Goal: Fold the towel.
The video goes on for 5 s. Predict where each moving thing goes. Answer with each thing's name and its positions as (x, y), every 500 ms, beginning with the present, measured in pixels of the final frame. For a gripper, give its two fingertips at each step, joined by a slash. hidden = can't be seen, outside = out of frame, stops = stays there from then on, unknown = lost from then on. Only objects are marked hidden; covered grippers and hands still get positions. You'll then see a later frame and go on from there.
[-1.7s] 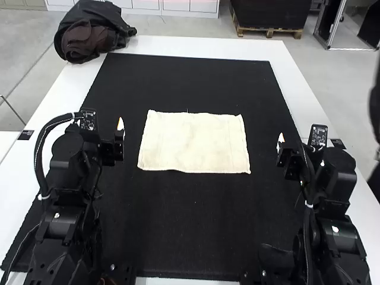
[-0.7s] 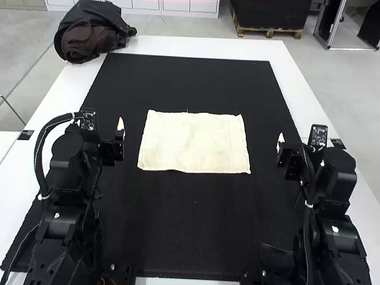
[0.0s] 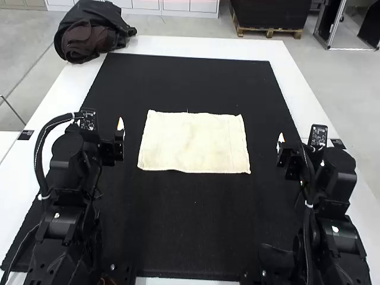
robot's left gripper: (89, 119)/(121, 120) (89, 119)/(121, 120) (89, 119)/(121, 120) (89, 119)/(121, 120) (86, 107)/(118, 109) (75, 73)/(111, 76) (100, 60)/(128, 63) (114, 110)/(138, 112) (127, 117)/(148, 119) (132, 120)/(152, 121) (134, 114)/(154, 115)
robot's right gripper: (283, 134)/(314, 135) (283, 134)/(314, 135) (283, 134)/(314, 135) (283, 134)/(314, 135) (284, 131)/(315, 128) (297, 93)/(335, 87) (288, 71)/(316, 72) (280, 102)/(305, 102) (252, 111)/(273, 108) (242, 116)/(262, 113) (238, 120)/(256, 117)

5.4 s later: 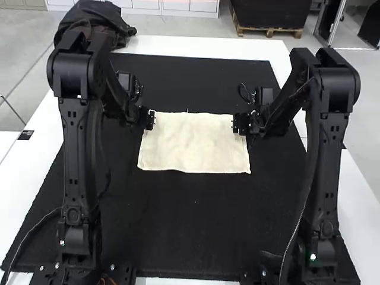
cream towel: (194, 142) (194, 142) (194, 142) (194, 142) (195, 140) (196, 139) (196, 141) (196, 143) (197, 145) (196, 151) (196, 155)
robot's left gripper: (136, 117)/(154, 118) (136, 117)/(155, 119) (138, 119)/(152, 121) (147, 119)/(147, 119) (149, 116)/(149, 116) (149, 114)/(149, 114) (148, 113)/(148, 113) (146, 118)/(146, 118) (144, 118)/(144, 118) (141, 132)/(141, 132) (138, 142)/(138, 142)
robot's right gripper: (233, 121)/(251, 118) (233, 122)/(250, 119) (238, 122)/(246, 121) (241, 121)/(241, 121) (241, 118)/(241, 118) (246, 112)/(246, 112) (248, 114)/(248, 114) (250, 117)/(250, 117) (255, 125)/(255, 125) (255, 136)/(255, 136) (253, 146)/(253, 146)

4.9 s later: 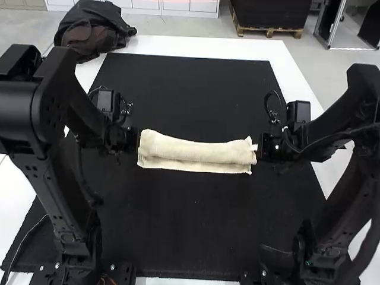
cream towel: (196, 154) (195, 157) (195, 157) (194, 157) (194, 157) (194, 157) (194, 156) (194, 154) (188, 152) (179, 151) (174, 151)
robot's left gripper: (138, 140)/(138, 140) (125, 146)/(146, 148) (122, 140)/(145, 142) (122, 131)/(145, 133) (121, 124)/(144, 125) (121, 126)/(144, 127) (108, 122)/(132, 121) (108, 121)/(132, 120) (108, 121)/(132, 120) (106, 124)/(131, 123) (103, 128)/(128, 126)
robot's right gripper: (253, 144)/(253, 144) (250, 158)/(259, 158) (248, 154)/(267, 154) (246, 143)/(265, 143) (242, 153)/(261, 153) (237, 154)/(254, 152) (245, 154)/(245, 154) (247, 140)/(247, 140) (227, 134)/(227, 134) (203, 131)/(203, 131) (183, 132)/(183, 132)

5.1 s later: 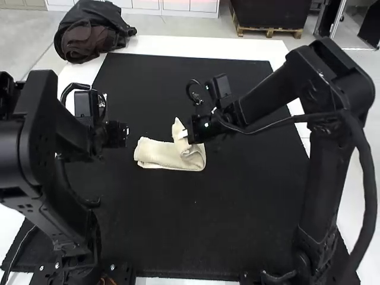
cream towel: (173, 151) (168, 151) (163, 151) (159, 152) stops
robot's left gripper: (101, 129)/(126, 127) (85, 135)/(111, 132) (83, 136)/(109, 132) (83, 136)/(109, 132) (83, 135)/(109, 132) (83, 135)/(109, 132) (83, 136)/(109, 133) (84, 138)/(110, 135) (92, 104)/(118, 102) (104, 67)/(132, 68) (77, 35)/(113, 31)
robot's right gripper: (180, 132)/(180, 132) (165, 134)/(165, 134) (151, 131)/(151, 131) (138, 124)/(150, 121) (148, 108)/(148, 108) (154, 125)/(154, 125) (155, 146)/(155, 146) (156, 145)/(156, 145) (174, 69)/(174, 69) (232, 20)/(233, 20) (275, 1)/(292, 6)

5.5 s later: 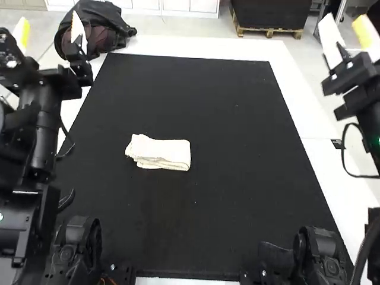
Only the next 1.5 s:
robot's left gripper: (32, 26)/(77, 17) (57, 57)/(100, 61) (73, 110)/(107, 107) (78, 125)/(108, 116)
robot's right gripper: (327, 16)/(365, 12) (325, 52)/(367, 57) (299, 112)/(332, 118) (293, 132)/(324, 138)

